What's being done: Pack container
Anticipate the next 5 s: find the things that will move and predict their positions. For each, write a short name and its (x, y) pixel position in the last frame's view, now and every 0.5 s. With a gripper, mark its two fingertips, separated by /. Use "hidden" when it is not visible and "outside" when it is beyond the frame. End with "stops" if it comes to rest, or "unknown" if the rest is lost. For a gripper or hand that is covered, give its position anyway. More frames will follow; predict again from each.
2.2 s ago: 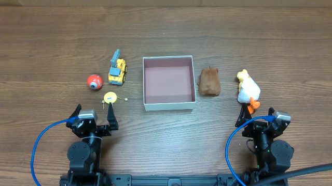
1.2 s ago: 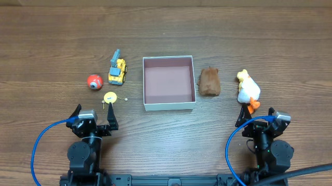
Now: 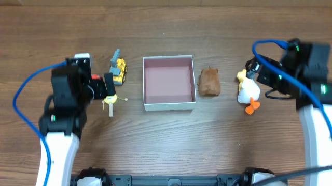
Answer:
brown plush toy: (210, 82) (210, 82) (210, 82) (209, 82) (210, 78) (205, 65) (164, 74) (159, 82) stops
robot's left gripper: (83, 77)/(111, 75) (95, 83)/(119, 80) (99, 91)/(122, 88) (98, 84)/(121, 80) (82, 42)/(111, 40) (53, 4)/(92, 3) (49, 3)/(89, 3) stops
robot's right gripper: (247, 65)/(272, 75) (209, 73)/(234, 76) (201, 81)/(224, 84) (200, 84)/(221, 86) (212, 85)/(214, 86) (205, 70)/(208, 70) (163, 77)/(166, 77) (152, 85)/(165, 84) (149, 74)/(171, 70) (241, 55)/(267, 64) (241, 80)/(259, 88)

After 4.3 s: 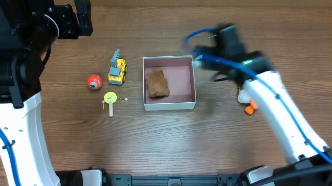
white plush duck: (248, 91) (247, 92) (245, 92) (234, 76) (185, 72) (175, 74) (174, 74) (175, 76) (175, 76) (181, 76) (184, 76)
robot's right gripper: (195, 56)/(221, 59) (245, 74)/(266, 83) (247, 90)/(248, 91) (246, 73)/(247, 73) (184, 74)/(184, 74) (174, 69)/(181, 67) (176, 71)/(186, 68) (170, 57)/(170, 57) (168, 75)/(168, 75) (179, 74)/(179, 74) (170, 66)/(178, 63)

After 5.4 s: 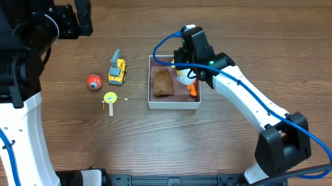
white plush duck: (185, 76) (183, 76) (177, 76) stops
robot's left gripper: (49, 3)/(89, 3) (49, 3)/(89, 3) (49, 3)/(89, 3) (49, 3)/(89, 3) (49, 3)/(89, 3) (49, 3)/(89, 3) (49, 3)/(89, 3) (49, 3)/(89, 3) (52, 9)/(91, 8) (93, 42)/(116, 39) (112, 60)/(128, 60)
robot's right gripper: (180, 53)/(181, 53) (177, 62)/(177, 62) (169, 71)/(169, 71) (170, 72)/(170, 72) (170, 57)/(170, 57) (172, 68)/(172, 68) (168, 55)/(188, 50) (228, 53)/(252, 62) (245, 55)/(266, 70) stops

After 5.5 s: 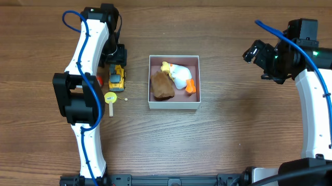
yellow toy excavator: (117, 75) (117, 75) (117, 75) (117, 76) (118, 76) (121, 69) (124, 62) (126, 58) hidden hidden (183, 90)
robot's left gripper: (106, 67)/(123, 67) (105, 70)/(119, 70) (86, 61)/(109, 60) (101, 75)/(122, 74) (106, 79)/(125, 78) (112, 83)/(125, 83) (113, 80)/(126, 80) (140, 62)/(154, 65) (186, 77)/(199, 80) (178, 87)/(191, 93) (172, 82)/(178, 94)

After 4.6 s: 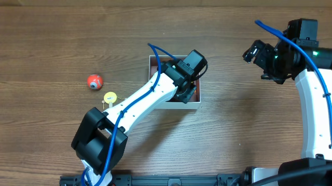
brown plush toy: hidden hidden hidden (162, 86) (162, 86) (162, 86) (162, 86) (162, 86) (155, 89) (153, 89) (152, 89)
yellow toy excavator: hidden (183, 90) (183, 92) (184, 93) (184, 94) (184, 94) (183, 94) (183, 95) (174, 95) stops
white box with pink interior: (174, 82) (174, 82) (174, 82) (174, 82) (174, 82) (174, 82) (175, 82) (175, 82) (170, 85) (168, 86) (167, 86)
robot's left gripper: (175, 88)/(187, 95) (175, 82)/(180, 95) (175, 82)/(179, 95) (173, 84)/(175, 99) (174, 66)/(183, 89) (186, 73)/(190, 81) (199, 91)/(199, 91) (193, 92)/(193, 93) (177, 85)/(181, 88) (169, 83)/(179, 89) (145, 51)/(172, 62)

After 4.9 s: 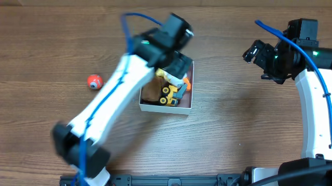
red ball with eye: (95, 82) (95, 82) (95, 82) (95, 83) (96, 84) (96, 86) hidden hidden hidden hidden (152, 70)
robot's left gripper: (161, 55)/(184, 68) (96, 68)/(125, 69) (82, 90)/(105, 84) (81, 80)/(103, 75) (87, 84)/(104, 80) (93, 86)/(103, 84) (150, 50)/(161, 54) (178, 72)/(186, 78) (157, 63)/(167, 69) (141, 59)/(159, 67) (152, 64)/(158, 66)

